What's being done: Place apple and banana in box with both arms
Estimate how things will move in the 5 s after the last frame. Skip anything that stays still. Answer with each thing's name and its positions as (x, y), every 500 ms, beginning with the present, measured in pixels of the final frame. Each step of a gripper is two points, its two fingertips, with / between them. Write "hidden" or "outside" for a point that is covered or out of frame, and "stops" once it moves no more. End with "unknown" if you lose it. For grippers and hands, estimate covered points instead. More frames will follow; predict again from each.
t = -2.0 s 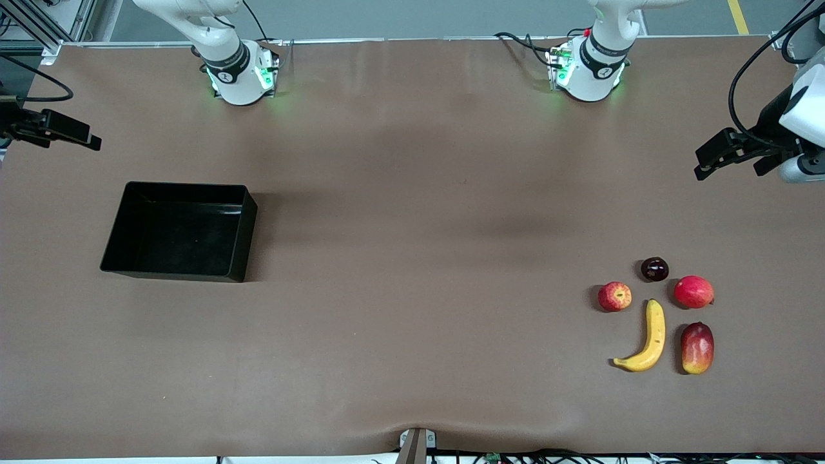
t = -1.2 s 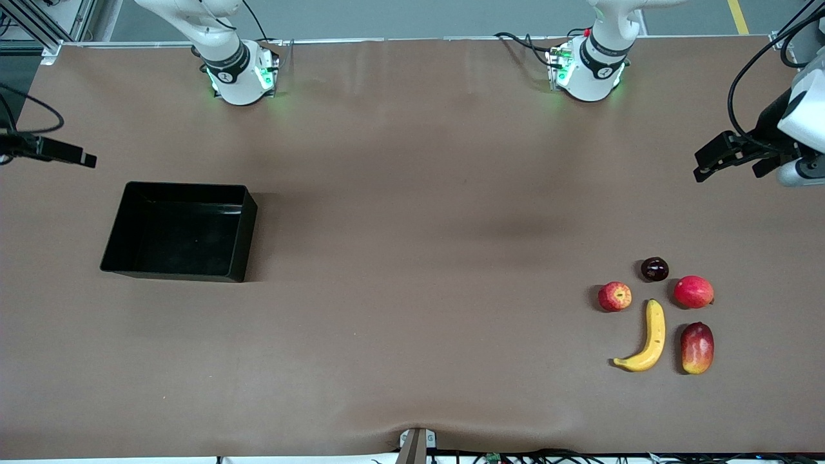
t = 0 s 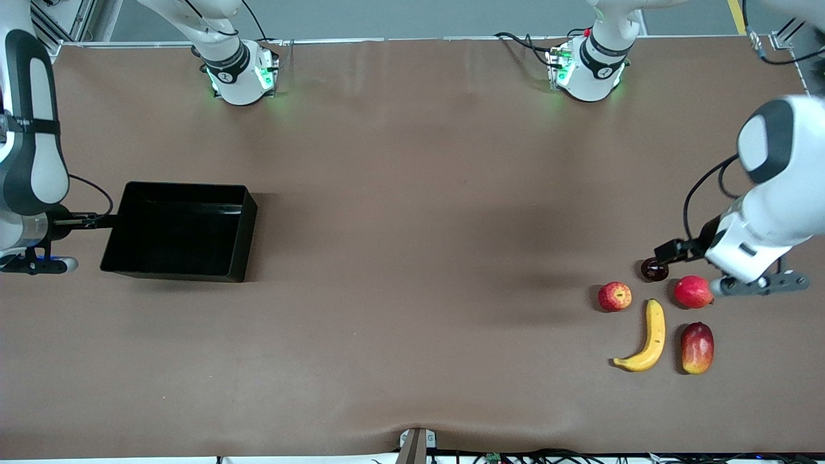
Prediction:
black box: (179, 232) (179, 232) (179, 232) (179, 224) (195, 209) (227, 209) (292, 214) (365, 215) (407, 220) (439, 231) (447, 233)
red-yellow apple: (615, 296) (615, 296) (615, 296) (615, 296) (615, 296) (615, 296) (615, 296) (615, 296) (621, 295) (613, 292) (576, 281)
robot's left gripper: (658, 265)/(703, 261) (634, 289)/(675, 287) (615, 297)/(652, 295) (603, 305)/(639, 303) (600, 308)/(636, 307) (595, 302)/(630, 302) (595, 296)/(629, 296) (603, 297)/(628, 298) (610, 295)/(634, 296) (605, 290)/(632, 292) (570, 278)/(597, 281)
robot's right gripper: (79, 220)/(118, 220) (85, 233)/(120, 231) (105, 234)/(128, 232) (120, 232)/(122, 232) (138, 219)/(139, 219) (162, 214)/(163, 214) (230, 210)/(231, 210) (299, 212)/(301, 213) (341, 219)/(343, 219) (383, 228)/(385, 228) (376, 227)/(397, 230)

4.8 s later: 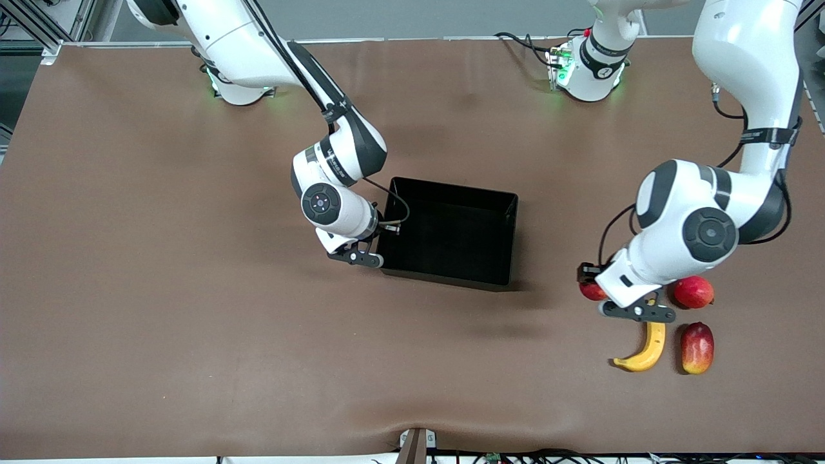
red-yellow apple: (594, 286) (539, 269) hidden hidden hidden hidden (470, 226) stops
robot's left gripper: (584, 282)/(611, 285) (529, 266)/(555, 267) (486, 250)/(512, 252) (466, 231)/(490, 234) (458, 224)/(481, 226) (455, 227)/(487, 230) (504, 252)/(544, 250) (587, 278)/(629, 280) (643, 316)/(684, 324) (640, 339)/(679, 348) (634, 338)/(665, 346)
robot's right gripper: (380, 230)/(392, 232) (357, 216)/(391, 225) (277, 198)/(314, 218) (181, 199)/(222, 211) (138, 208)/(176, 221) (126, 208)/(168, 218) (92, 158)/(146, 162) (46, 164)/(102, 155) (35, 154)/(91, 138) (33, 159)/(88, 139) (40, 162)/(93, 141)

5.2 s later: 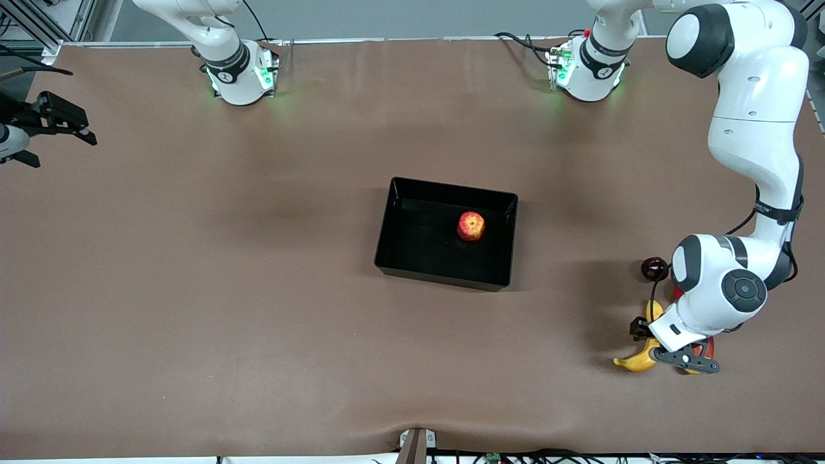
yellow banana: (648, 340) (647, 344) (627, 330) (569, 294) (479, 251) (444, 239) (425, 235) stops
robot's left gripper: (635, 338)/(665, 345) (646, 347)/(659, 350) (629, 334)/(644, 339) (570, 295)/(585, 299) (473, 247)/(488, 248) (434, 226)/(447, 226) (424, 233)/(436, 233) (422, 231)/(434, 231) (421, 244)/(451, 242) (500, 261)/(543, 247) (594, 253)/(642, 236)
robot's right gripper: (41, 162)/(94, 141) (44, 155)/(97, 141) (46, 153)/(98, 140) (47, 153)/(99, 140) (50, 152)/(101, 138) stops

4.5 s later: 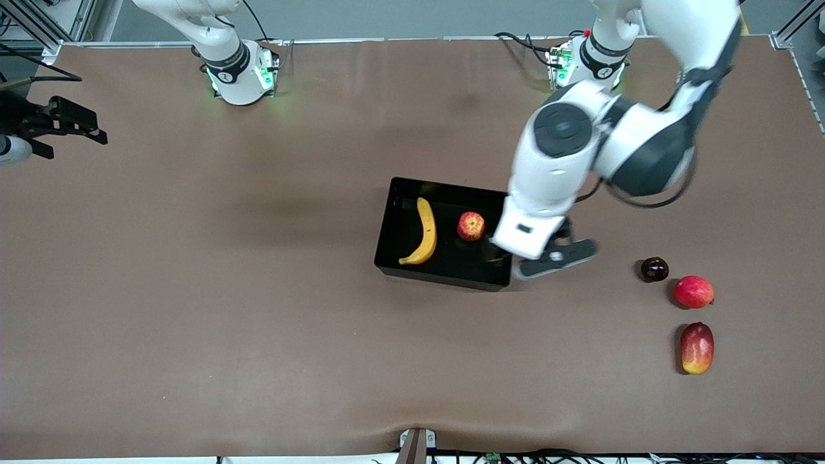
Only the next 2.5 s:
robot's left gripper: (497, 261)/(540, 247) (591, 253)/(638, 237) (643, 220)/(696, 210) (673, 183)/(728, 173) (683, 161)/(739, 156) (683, 161)/(740, 159)
robot's right gripper: (55, 153)/(105, 140) (56, 152)/(105, 139) (56, 152)/(105, 138) (52, 151)/(101, 138) (48, 151)/(97, 138) (34, 144)/(83, 134)

